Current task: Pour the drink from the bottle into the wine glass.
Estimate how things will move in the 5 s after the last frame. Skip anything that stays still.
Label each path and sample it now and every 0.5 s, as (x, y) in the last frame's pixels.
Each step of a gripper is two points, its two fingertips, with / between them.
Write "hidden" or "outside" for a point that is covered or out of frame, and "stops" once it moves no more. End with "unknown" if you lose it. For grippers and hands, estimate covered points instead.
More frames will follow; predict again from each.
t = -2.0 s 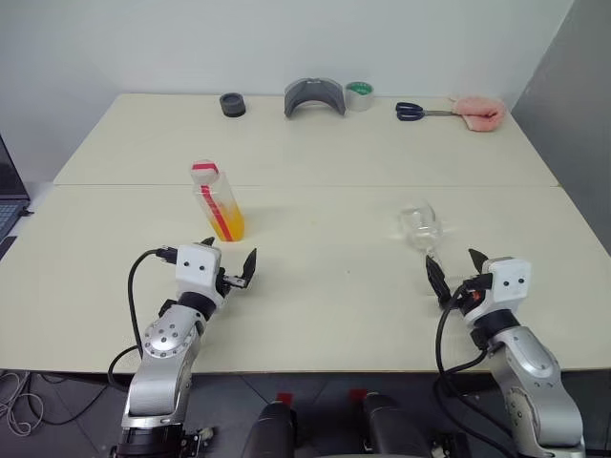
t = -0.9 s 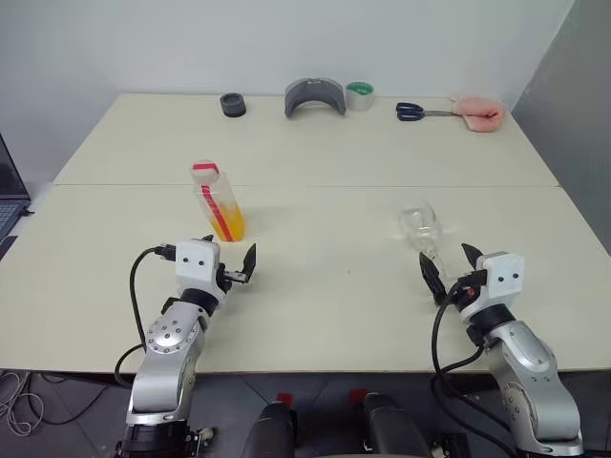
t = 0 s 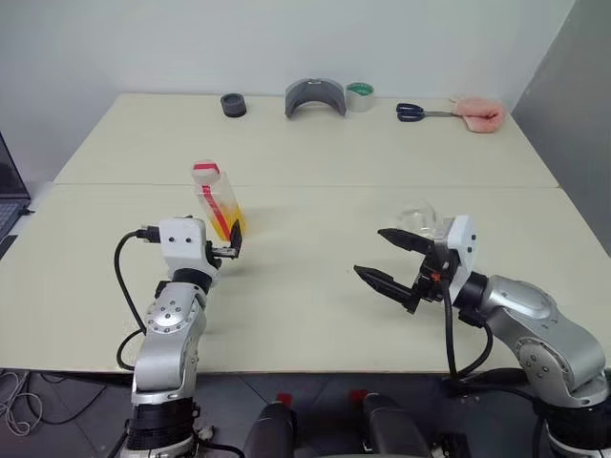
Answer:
clear bottle of orange drink: (219, 203) (219, 203) (219, 203) (219, 203) (221, 202) (274, 215) (318, 228) (339, 234) (340, 233) stops
bottle cap with red stripe: (205, 172) (205, 172) (205, 172) (205, 172) (211, 171) (267, 181) (319, 199) (343, 206) (345, 203) (347, 201) (349, 199)
left gripper: (191, 216)/(238, 219) (186, 203)/(233, 204) (198, 183)/(245, 185) (197, 180)/(245, 182) (200, 177)/(232, 177) (264, 185)/(293, 194) (321, 204)/(341, 218) (349, 212)/(364, 230) (354, 212)/(366, 231) (358, 213)/(368, 231) (359, 211)/(368, 229)
right gripper: (353, 266)/(377, 231) (347, 260)/(371, 225) (346, 256)/(370, 220) (347, 256)/(371, 220) (347, 256)/(371, 220) (359, 254)/(386, 219) (330, 229)/(358, 195) (320, 218)/(346, 187) (325, 214)/(339, 186) (328, 218)/(336, 186) (327, 208)/(341, 183)

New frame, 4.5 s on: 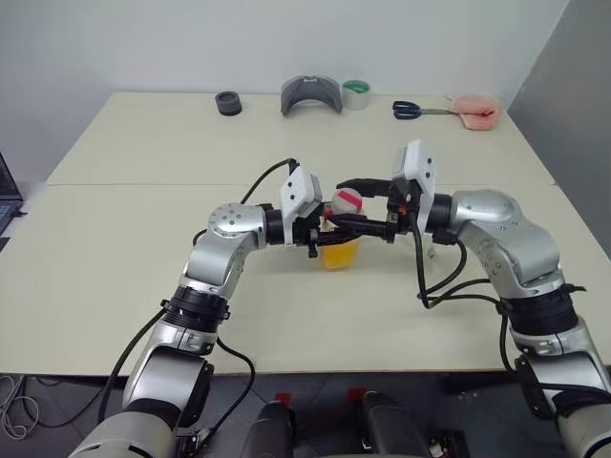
right gripper: (328, 218)/(336, 186) (327, 208)/(341, 183) (326, 199)/(346, 181) (328, 202)/(353, 181) (332, 211)/(362, 183) (331, 210)/(371, 183) (330, 212)/(360, 187) (328, 215)/(348, 191) (331, 219)/(340, 191) (338, 224)/(358, 185) (338, 215)/(364, 177)

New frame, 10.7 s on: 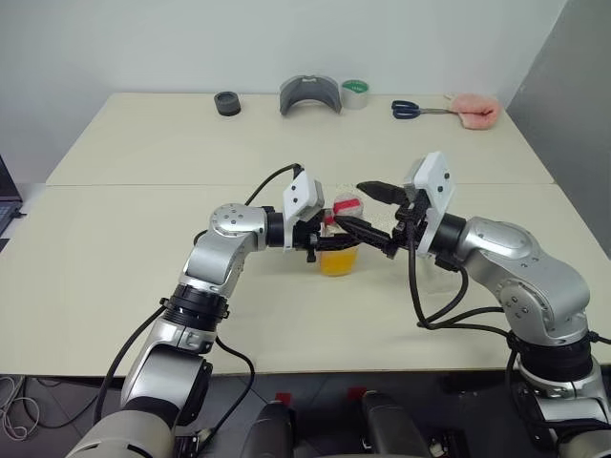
clear bottle of orange drink: (342, 237) (341, 234) (342, 236) (340, 238) (324, 222) (261, 192) (199, 185) (194, 186) stops
bottle cap with red stripe: (348, 207) (346, 202) (362, 190) (440, 240) (493, 279) (489, 279) hidden (501, 284) hidden (498, 284) (495, 283)
left gripper: (356, 219)/(366, 239) (356, 216)/(366, 235) (356, 219)/(366, 238) (354, 221)/(365, 239) (331, 203)/(347, 218) (251, 170)/(279, 178) (181, 163)/(220, 170) (177, 178)/(227, 188) (180, 212)/(224, 221) (237, 227)/(267, 249) (306, 235)/(318, 276)
right gripper: (334, 218)/(356, 185) (333, 208)/(349, 187) (349, 196)/(365, 175) (420, 237)/(443, 223) (448, 253)/(477, 234) (359, 231)/(386, 194) (272, 238)/(293, 197) (278, 243)/(298, 202) (305, 262)/(326, 225) (364, 237)/(392, 211) (409, 232)/(428, 221)

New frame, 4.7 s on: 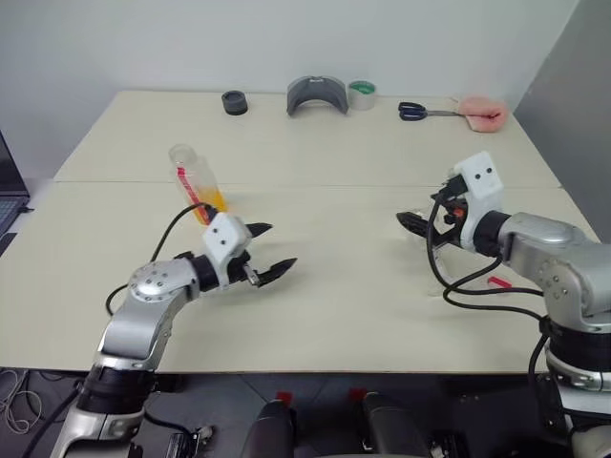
clear bottle of orange drink: (198, 185) (191, 187) (191, 187) (189, 187) (189, 187) (191, 187) (190, 190) (187, 193) (185, 194) stops
bottle cap with red stripe: (498, 284) (494, 282) (494, 282) (492, 281) hidden (494, 282) (493, 284) (486, 282) stops
clear wine glass: (431, 245) (426, 243) (426, 243) (419, 237) (398, 201) (394, 190) (398, 203) (394, 217) (338, 194) (305, 203) (301, 209)
left gripper: (273, 226)/(297, 258) (327, 241)/(332, 288) (329, 244)/(332, 292) (326, 239)/(331, 286) (302, 222)/(319, 261) (285, 214)/(308, 249) (284, 220)/(306, 254) (279, 227)/(302, 260) (243, 215)/(272, 243) (228, 210)/(261, 236) (227, 206)/(260, 234)
right gripper: (396, 215)/(430, 197) (417, 243)/(428, 237) (414, 256)/(422, 250) (408, 256)/(414, 250) (389, 220)/(395, 216) (383, 209)/(390, 205) (384, 223)/(392, 220) (378, 234)/(387, 230) (321, 214)/(328, 210) (293, 223)/(301, 219) (281, 231)/(306, 216)

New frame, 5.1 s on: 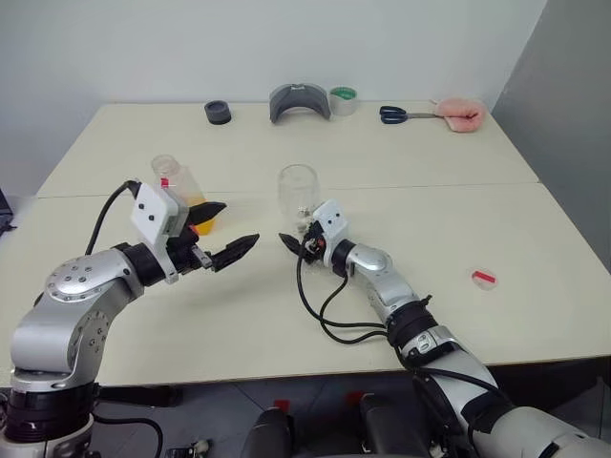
clear bottle of orange drink: (182, 196) (183, 195) (185, 194) (188, 193) (192, 192) (195, 191) (195, 191) (205, 188) (237, 167) (269, 146) (271, 134)
clear wine glass: (301, 209) (302, 209) (304, 209) (306, 209) (309, 208) stops
left gripper: (227, 205)/(260, 234) (230, 203)/(263, 233) (227, 206)/(263, 229) (201, 209)/(242, 225) (179, 207)/(222, 217) (166, 199)/(212, 206) (170, 183)/(212, 189) (192, 177)/(220, 181) (238, 162)/(251, 153) (284, 146)/(282, 124) (283, 139)/(283, 115)
right gripper: (279, 233)/(308, 214) (293, 243)/(319, 220) (318, 267)/(341, 240) (327, 273)/(349, 239) (333, 272)/(354, 234) (335, 272)/(356, 232) (333, 268)/(354, 226) (336, 263)/(359, 222) (352, 252)/(377, 211) (368, 240)/(395, 200) (369, 239)/(397, 198)

